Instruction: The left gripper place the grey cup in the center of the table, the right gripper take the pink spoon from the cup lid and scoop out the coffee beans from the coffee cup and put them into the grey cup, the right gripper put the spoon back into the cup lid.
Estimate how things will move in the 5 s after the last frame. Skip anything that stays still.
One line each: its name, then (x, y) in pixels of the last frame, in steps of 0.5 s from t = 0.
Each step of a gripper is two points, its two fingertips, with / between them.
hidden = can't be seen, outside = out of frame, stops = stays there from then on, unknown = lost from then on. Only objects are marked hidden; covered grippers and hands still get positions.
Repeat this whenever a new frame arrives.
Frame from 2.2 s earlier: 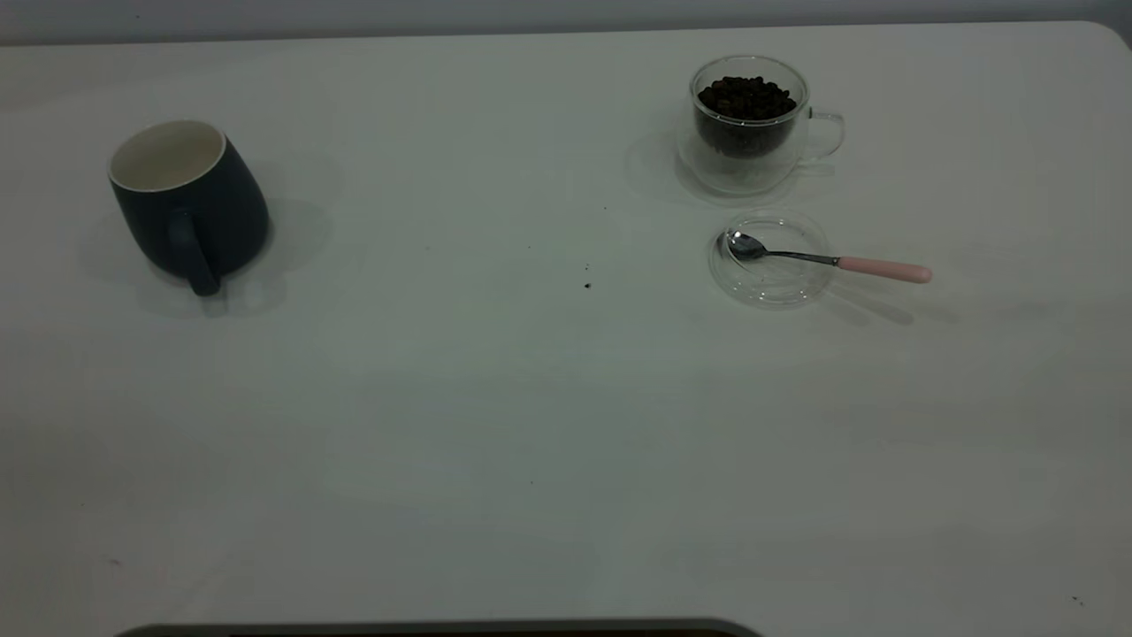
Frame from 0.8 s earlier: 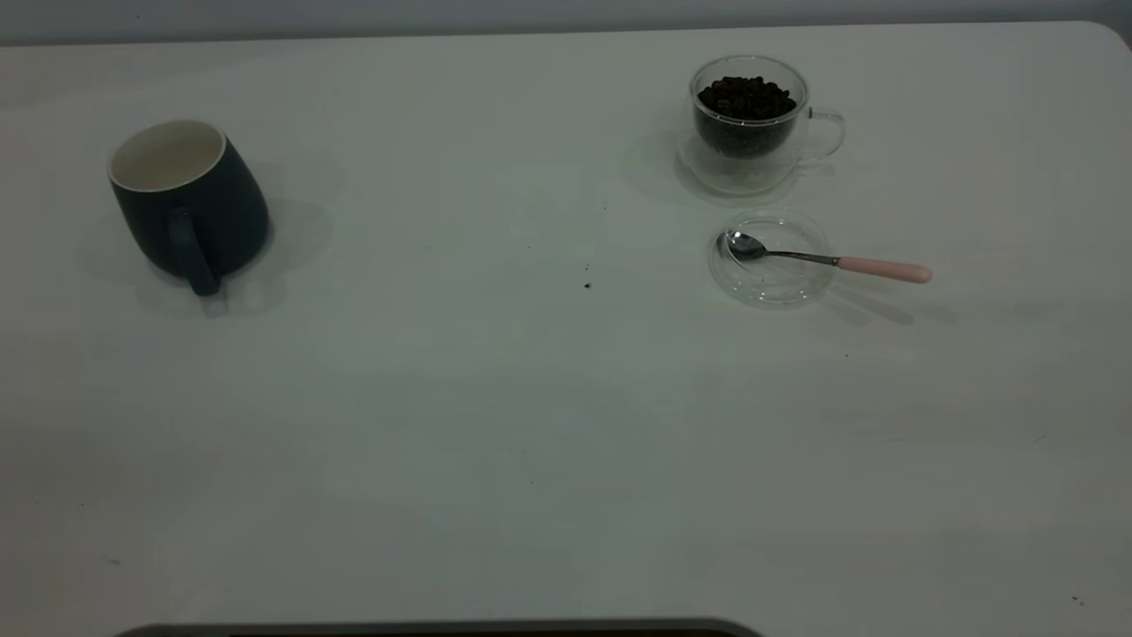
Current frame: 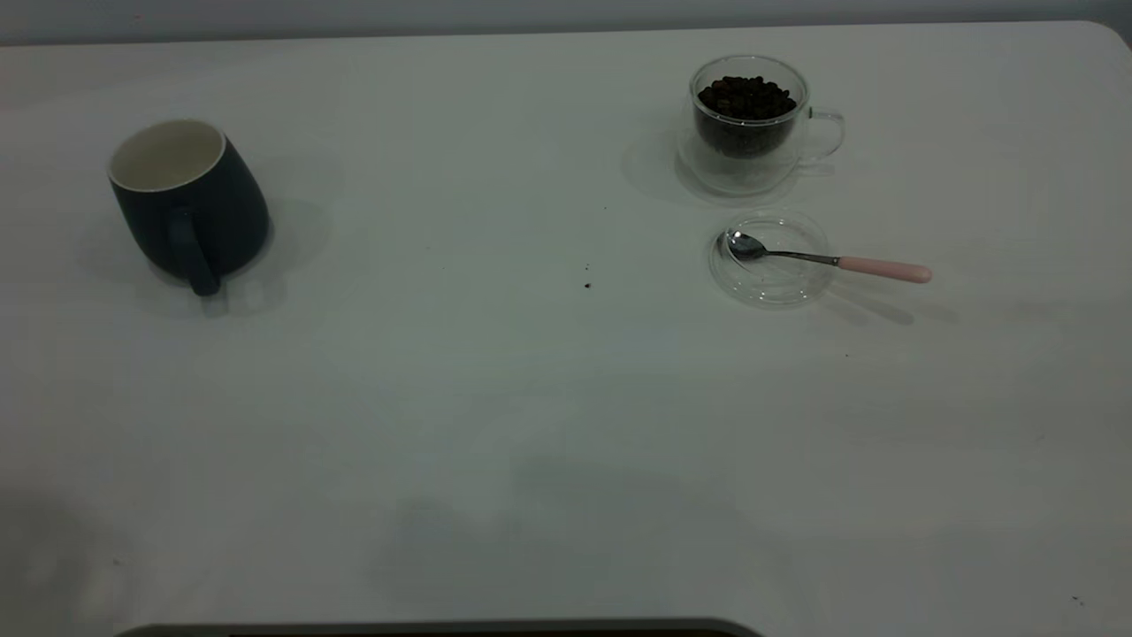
dark grey mug: (189, 203) (189, 203) (189, 203) (189, 203) (189, 203) (216, 196) (284, 195) (398, 190) (443, 193) (477, 196) (495, 198)
robot's left gripper: outside outside outside (10, 151)/(27, 195) (80, 163)/(71, 215) (140, 150)/(127, 204) (212, 143)/(196, 197) (327, 130)/(315, 187) (405, 176)/(397, 232) (407, 163)/(409, 219) (384, 134)/(391, 187)

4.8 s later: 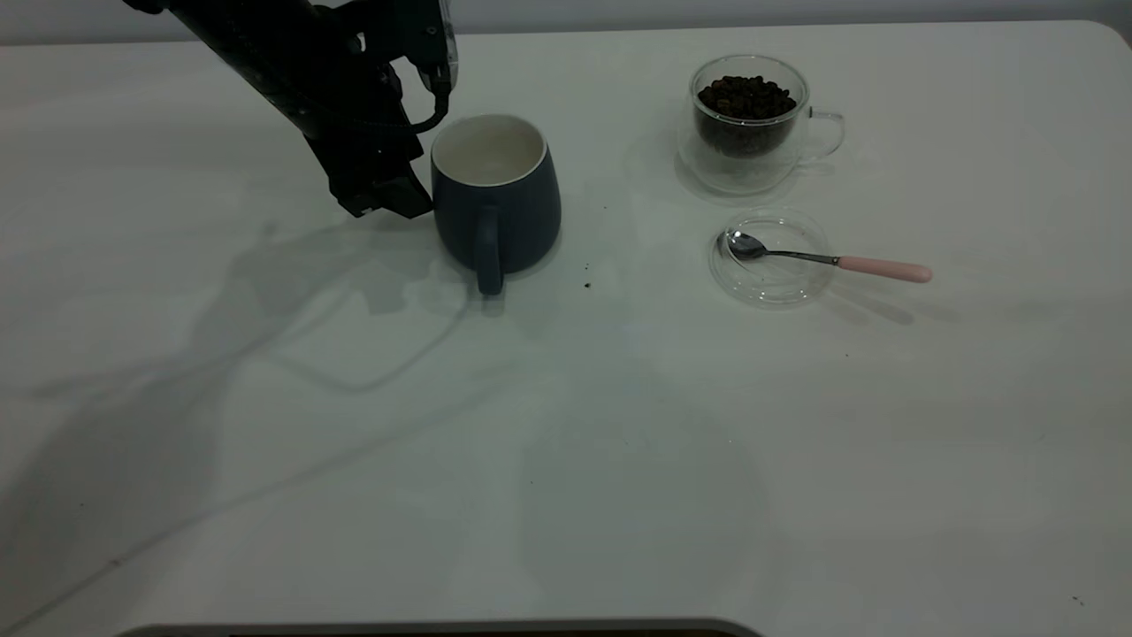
robot's left gripper: (412, 153)/(420, 208) (258, 57)/(275, 100) outside outside outside outside outside stops

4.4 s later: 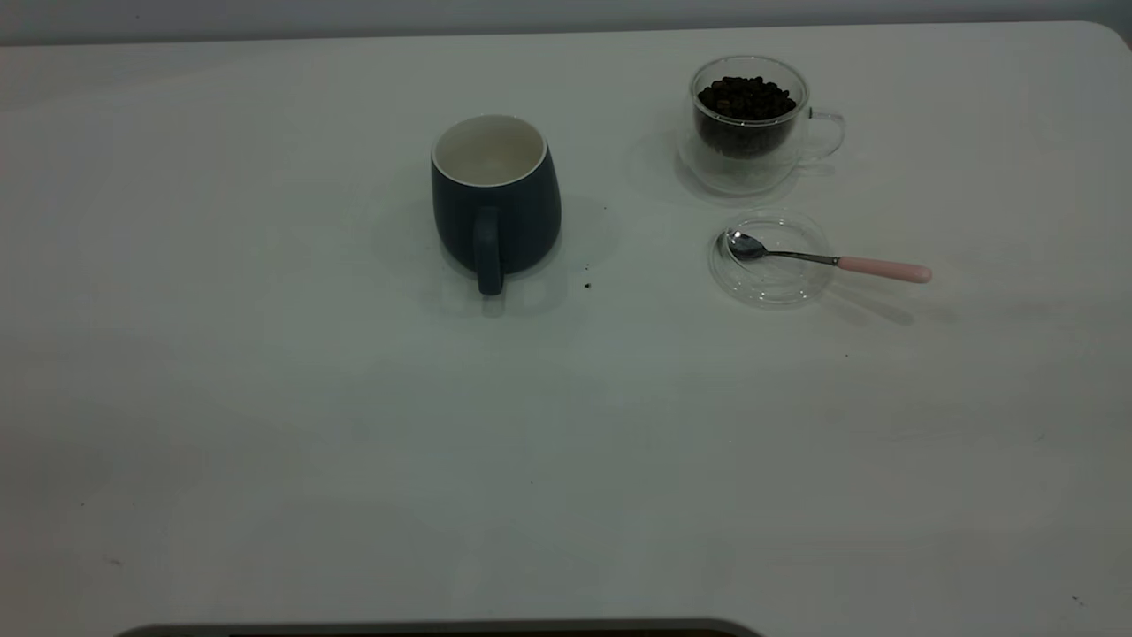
robot's right gripper: outside outside outside outside outside (1097, 168)/outside (1017, 202)/(1076, 254) (965, 243)/(1003, 298) (922, 237)/(947, 294) (872, 246)/(896, 299) (872, 249)/(894, 297)

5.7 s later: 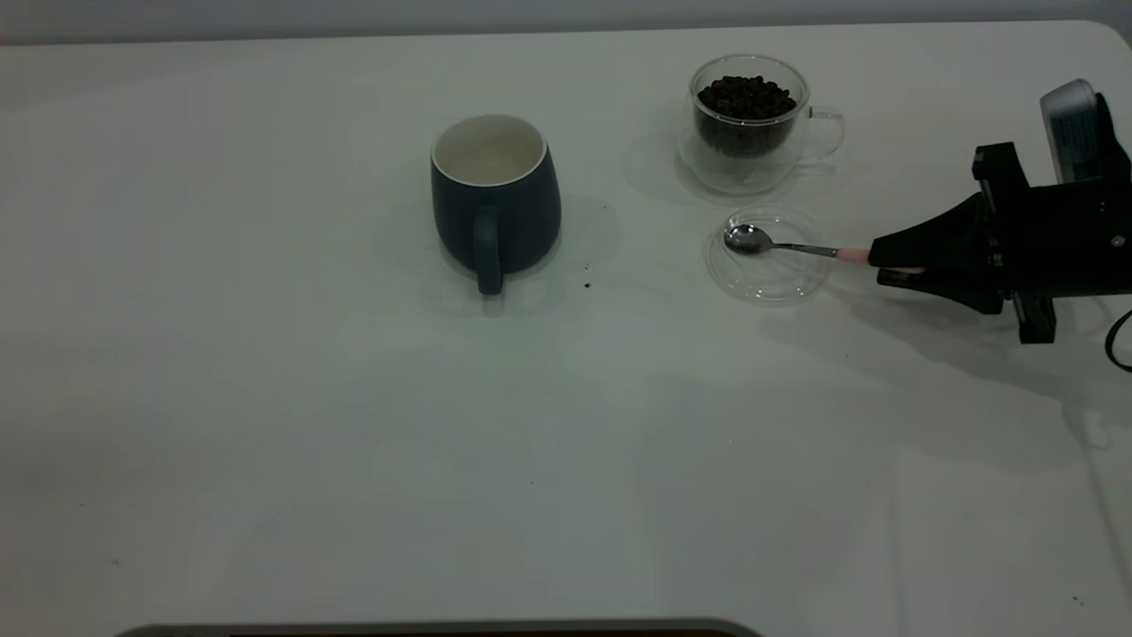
pink-handled spoon: (826, 251) (837, 188) (820, 45) (849, 74) (836, 103) (836, 105) (840, 91) (857, 71) (851, 63) (751, 77) (653, 99)
robot's right gripper: (877, 262)/(881, 273) (908, 217)/(913, 228) (882, 31)/(888, 43) (897, 77)/(903, 88) (883, 104)/(888, 115) (878, 105)/(883, 118) (890, 89)/(894, 103) (915, 81)/(916, 95) (915, 60)/(916, 75) (833, 83)/(835, 98) (699, 85)/(701, 100)

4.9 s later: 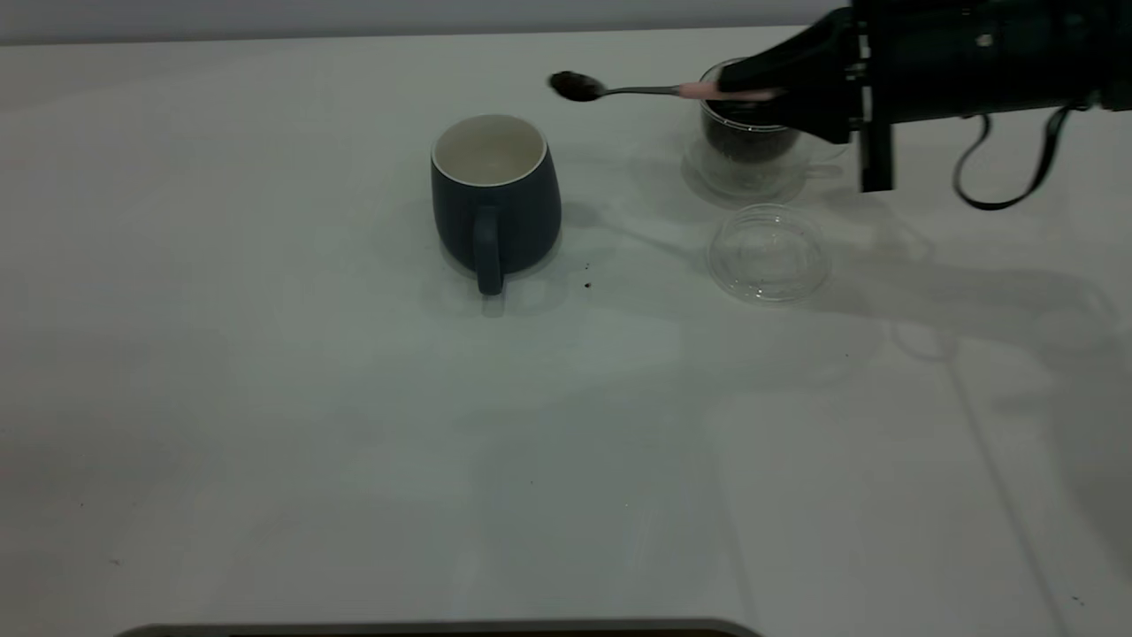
pink-handled spoon: (663, 90) (621, 126) (590, 141) (610, 94) (743, 117) (863, 186) (846, 223) (832, 253) (826, 253) stops
robot's right gripper: (729, 86)/(732, 101) (630, 125)/(635, 138) (644, 151)/(651, 159) (652, 84)/(660, 90) (843, 132)/(849, 140) (925, 208)/(931, 217) (900, 250)/(905, 260) (890, 253)/(896, 263) (882, 259)/(887, 270) (881, 262)/(899, 296) (890, 219)/(917, 262)

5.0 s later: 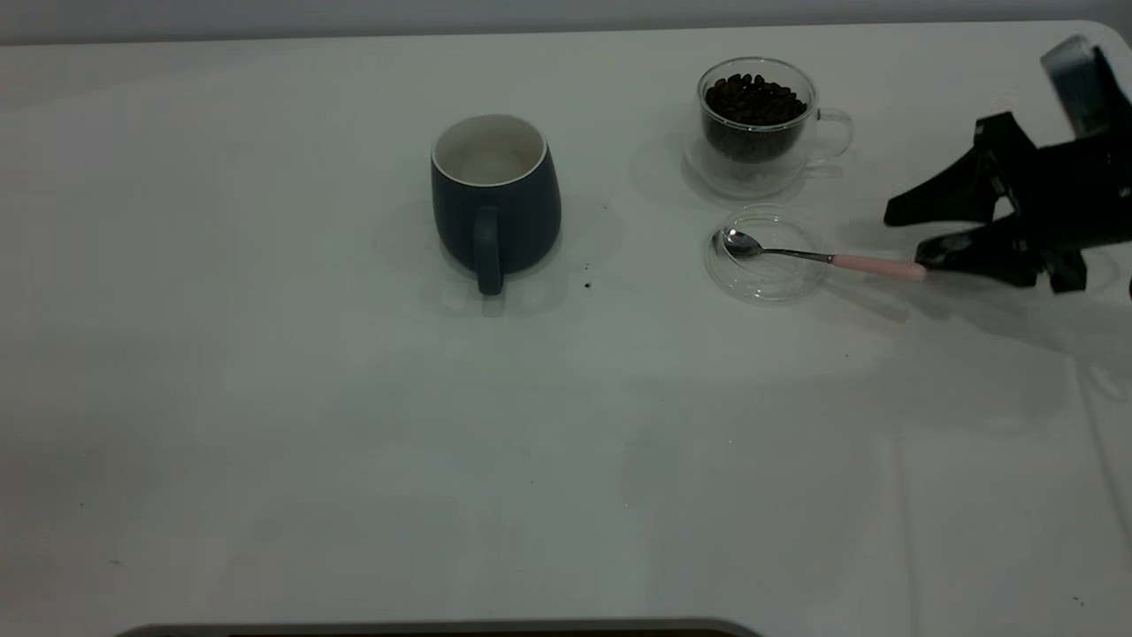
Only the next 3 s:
robot's right gripper: (890, 219)/(917, 262) (958, 117)/(1013, 140) outside outside outside outside outside

